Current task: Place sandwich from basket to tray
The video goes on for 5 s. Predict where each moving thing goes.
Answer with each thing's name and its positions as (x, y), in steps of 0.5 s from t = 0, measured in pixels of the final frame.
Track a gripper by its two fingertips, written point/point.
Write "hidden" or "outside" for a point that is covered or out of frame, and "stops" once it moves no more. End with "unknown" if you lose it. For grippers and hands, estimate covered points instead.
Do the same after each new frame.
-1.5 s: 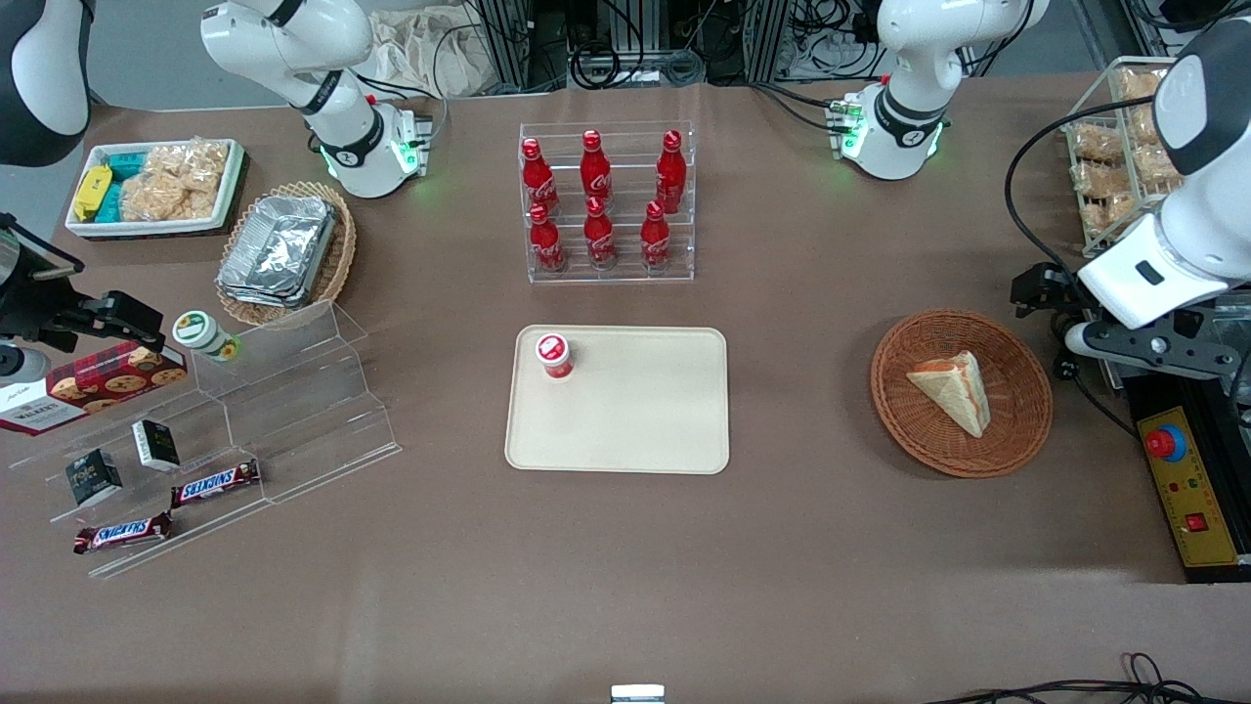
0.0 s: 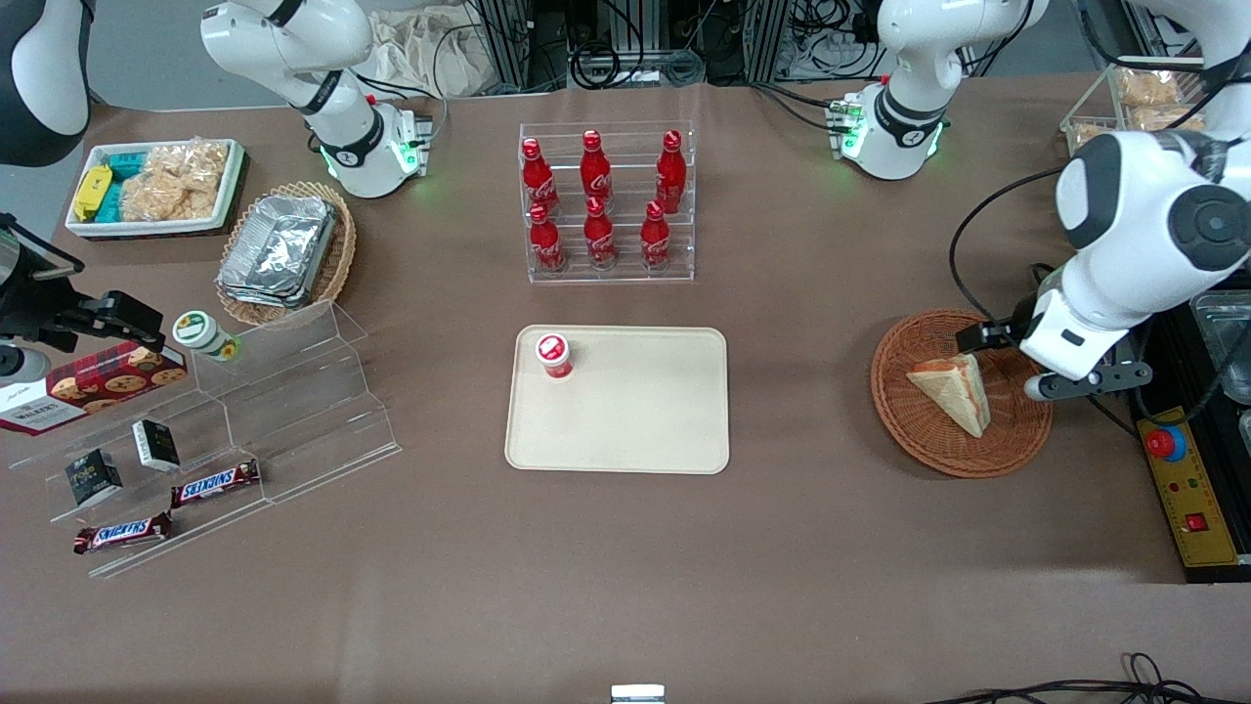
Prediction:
wrapped triangular sandwich: (954, 389) (954, 389) (954, 389) (954, 389) (936, 389) (890, 388) (844, 388) (782, 396) (703, 413) (690, 407) (690, 407)
gripper: (967, 357)/(1029, 347) (950, 376)/(995, 348) (968, 389)/(1001, 352) (957, 394)/(987, 355) (949, 397)/(970, 370) (970, 393)/(983, 380) (920, 374)/(933, 369) (765, 390)/(778, 390) (697, 402)/(709, 402) (687, 396)/(701, 395) (681, 409)/(729, 405)

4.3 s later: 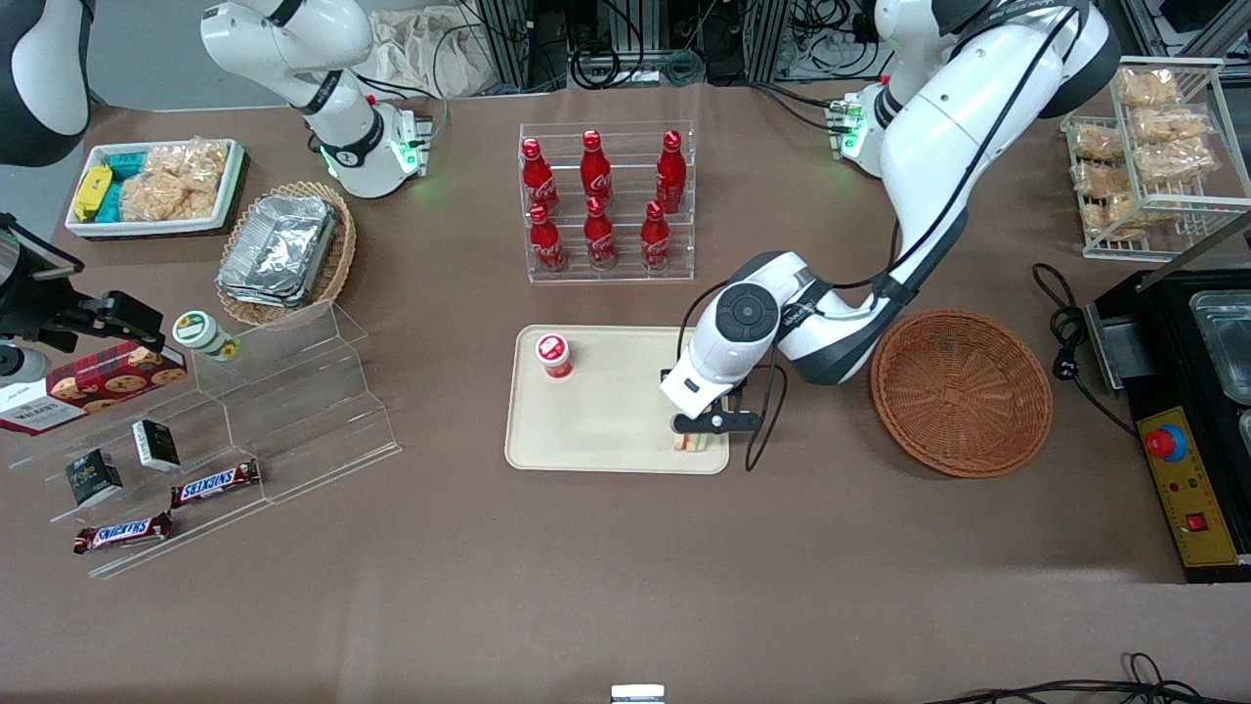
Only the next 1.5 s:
gripper: (689, 398)/(700, 397) (680, 401)/(715, 399) (740, 414)/(798, 401) (834, 401)/(899, 393)

